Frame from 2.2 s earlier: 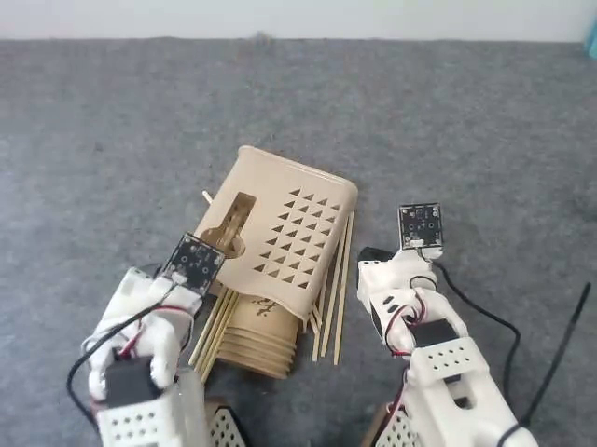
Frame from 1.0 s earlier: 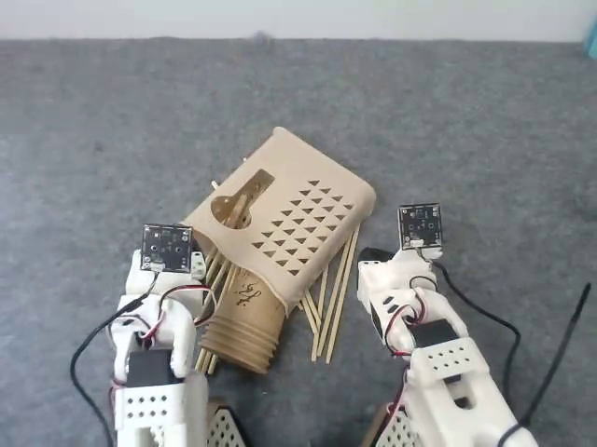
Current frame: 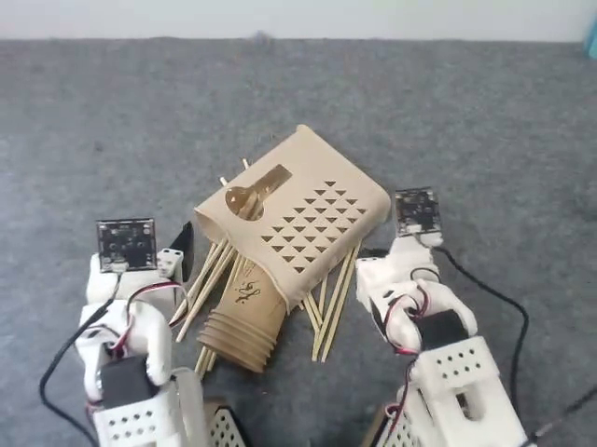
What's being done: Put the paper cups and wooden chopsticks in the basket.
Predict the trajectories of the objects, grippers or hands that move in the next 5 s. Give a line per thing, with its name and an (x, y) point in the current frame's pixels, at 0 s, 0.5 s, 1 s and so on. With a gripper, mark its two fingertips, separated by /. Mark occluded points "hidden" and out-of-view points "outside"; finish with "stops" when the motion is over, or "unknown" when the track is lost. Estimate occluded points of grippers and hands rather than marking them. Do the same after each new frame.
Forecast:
beige plastic basket: (296, 214) (296, 214) (296, 214) (315, 193) (326, 181) (326, 181) (325, 180) (320, 178) (315, 175) (311, 173) (308, 168)
stack of brown paper cups: (249, 314) (249, 314) (249, 314) (258, 314) (263, 314) (262, 314) (263, 314) (264, 315) (266, 315) (269, 317) (275, 320)
wooden chopstick: (210, 264) (210, 264) (210, 264) (217, 269) (222, 272) (222, 272) (222, 272) (222, 271) (221, 270) (218, 269) (209, 266)
wooden chopstick: (291, 255) (291, 255) (291, 255) (302, 251) (308, 248) (308, 248) (308, 248) (310, 247) (311, 247) (312, 251) (312, 260)
wooden chopstick: (288, 263) (288, 263) (288, 263) (293, 259) (297, 257) (297, 257) (297, 257) (298, 257) (298, 257) (300, 258) (303, 262)
wooden chopstick: (220, 269) (220, 269) (220, 269) (228, 274) (233, 277) (233, 277) (233, 277) (232, 277) (231, 277) (228, 275) (221, 272)
left gripper: (121, 226)/(190, 221) (93, 222)/(169, 209) (98, 205)/(161, 192) (103, 210)/(165, 195) (106, 212)/(167, 198) stops
right gripper: (360, 253)/(368, 249) (317, 256)/(326, 250) (257, 284)/(265, 276) (308, 257)/(317, 249) (340, 240)/(359, 231) (342, 245)/(381, 233) (348, 248)/(391, 234) (356, 233)/(387, 221) (365, 219)/(384, 209) (370, 199)/(383, 192) (371, 171)/(384, 167)

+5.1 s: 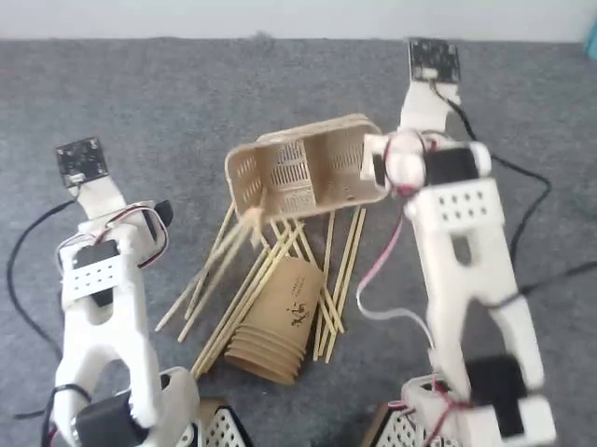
beige plastic basket: (307, 168) (306, 142) (320, 128) (324, 128) stops
stack of brown paper cups: (276, 320) (275, 320) (274, 319) (274, 319) (274, 319) (274, 319) (274, 319) (275, 316) (277, 298) (302, 259) (307, 262)
wooden chopstick: (207, 265) (203, 256) stops
wooden chopstick: (312, 262) (311, 262) (311, 263) (311, 263) (311, 263) (311, 263) (311, 263) (312, 262) (317, 258) (339, 229) (344, 222)
wooden chopstick: (303, 263) (303, 263) (303, 263) (303, 263) (303, 263) (303, 263) (303, 263) (304, 262) (310, 259) (329, 232) (333, 227)
wooden chopstick: (220, 272) (229, 271) (233, 271) stops
left gripper: (109, 214)/(169, 200) (109, 214)/(168, 198) (109, 214)/(168, 197) (109, 214)/(168, 197) (112, 218)/(171, 206) (109, 231)/(170, 229) (63, 256)/(121, 258) (20, 292)/(64, 292) (25, 299)/(70, 297) (28, 301)/(74, 299) (28, 302)/(75, 300)
right gripper: (371, 166)/(384, 162) (365, 129)/(378, 126) (378, 104)/(391, 104) (386, 104)/(411, 103) (397, 128)/(431, 127) (383, 214)/(417, 206) (319, 318)/(348, 293) (270, 355)/(299, 321) (260, 335)/(292, 297) (302, 273)/(339, 220) (315, 284)/(353, 235)

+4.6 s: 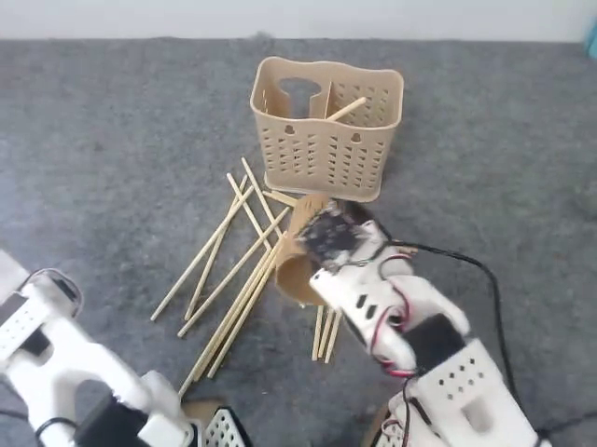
stack of brown paper cups: (309, 250) (306, 265) (306, 268) (306, 267) (305, 264) (304, 268) (333, 201) (375, 91) (390, 37) (389, 35) (377, 62)
right gripper: (313, 259)/(351, 202) (315, 290)/(354, 243) (313, 316)/(346, 260) (315, 311)/(340, 265) (323, 296)/(340, 263) (332, 272)/(342, 261) (364, 209)/(376, 200) (409, 95)/(427, 91) (427, 31)/(446, 31) (426, 30)/(444, 28) (417, 57)/(438, 55)

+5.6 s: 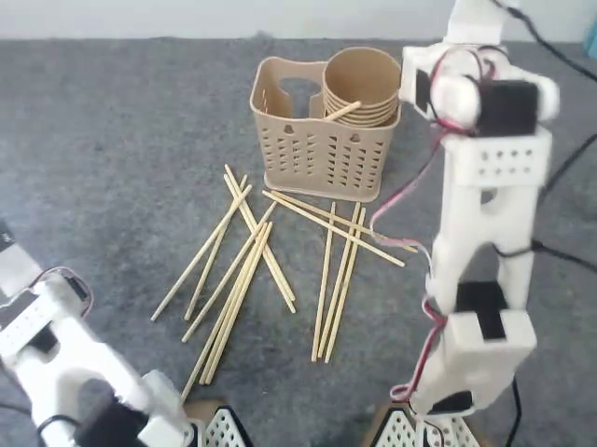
wooden chopstick: (324, 281) (324, 281) (324, 281) (324, 281) (324, 281) (323, 281) (321, 281) (336, 305) (350, 338) (332, 239) (307, 107)
wooden chopstick: (333, 228) (333, 228) (333, 228) (333, 228) (333, 228) (333, 228) (333, 228) (327, 243) (305, 308) (293, 319) (284, 314)
right gripper: (407, 88)/(431, 88) (413, 158)/(439, 157) (387, 220)/(413, 214) (344, 266)/(372, 254) (326, 270)/(358, 257) (321, 273)/(354, 260) (316, 277)/(348, 264) (328, 288)/(342, 282) (333, 313)/(343, 308) (319, 227)/(330, 222) (300, 112)/(312, 109)

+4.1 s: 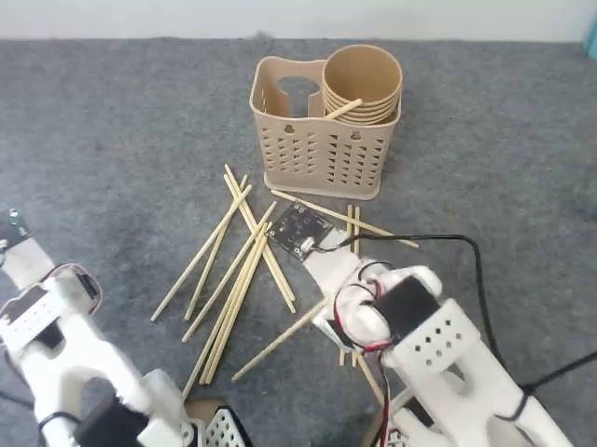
wooden chopstick: (353, 345) (327, 213) (302, 94) (283, 44) (304, 81) (312, 122) (308, 135) stops
wooden chopstick: (300, 323) (291, 318) (284, 314) stops
left gripper: (52, 292)/(95, 292) (52, 292)/(95, 292) (52, 292)/(95, 292) (52, 292)/(95, 292) (52, 292)/(95, 292) (60, 290)/(101, 289) (106, 264)/(141, 268) (171, 234)/(198, 248) (192, 234)/(215, 251) stops
right gripper: (334, 318)/(343, 313) (315, 204)/(326, 200) (295, 96)/(307, 93) (275, 38)/(285, 33) (292, 59)/(313, 49) (343, 127)/(365, 119) (391, 219)/(409, 212) (409, 271)/(426, 267) (410, 272)/(425, 270) stops

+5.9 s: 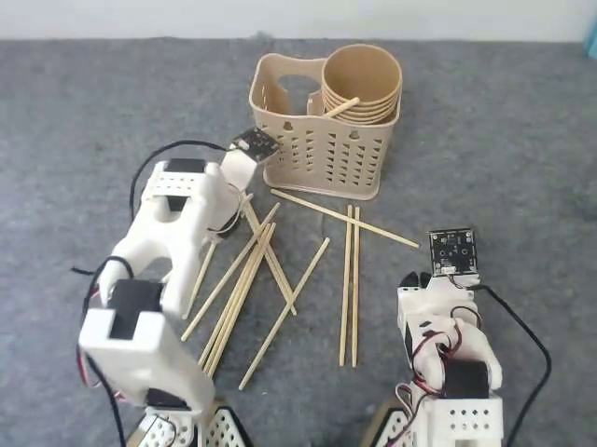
wooden chopstick: (195, 250) (174, 227) (189, 95) (224, 71) (262, 81) (300, 91) (292, 87) stops
wooden chopstick: (344, 219) (344, 219) (344, 219) (344, 219) (344, 219) (344, 219) (344, 219) (344, 219) (344, 219) (341, 218) (360, 233)
left gripper: (200, 237)/(209, 243) (177, 211)/(186, 217) (178, 70)/(188, 69) (201, 45)/(228, 47) (227, 56)/(276, 63) (253, 67)/(324, 79) (151, 188)/(225, 180) (160, 240)/(226, 237) (157, 238)/(222, 234) (149, 235)/(216, 227) (149, 233)/(215, 224)
right gripper: (411, 274)/(424, 272) (411, 274)/(424, 272) (411, 274)/(424, 272) (411, 274)/(424, 272) (411, 274)/(424, 272) (411, 274)/(424, 272) (411, 274)/(424, 272) (408, 272)/(422, 266) (399, 244)/(416, 235) (387, 237)/(399, 226) (396, 261)/(404, 253)

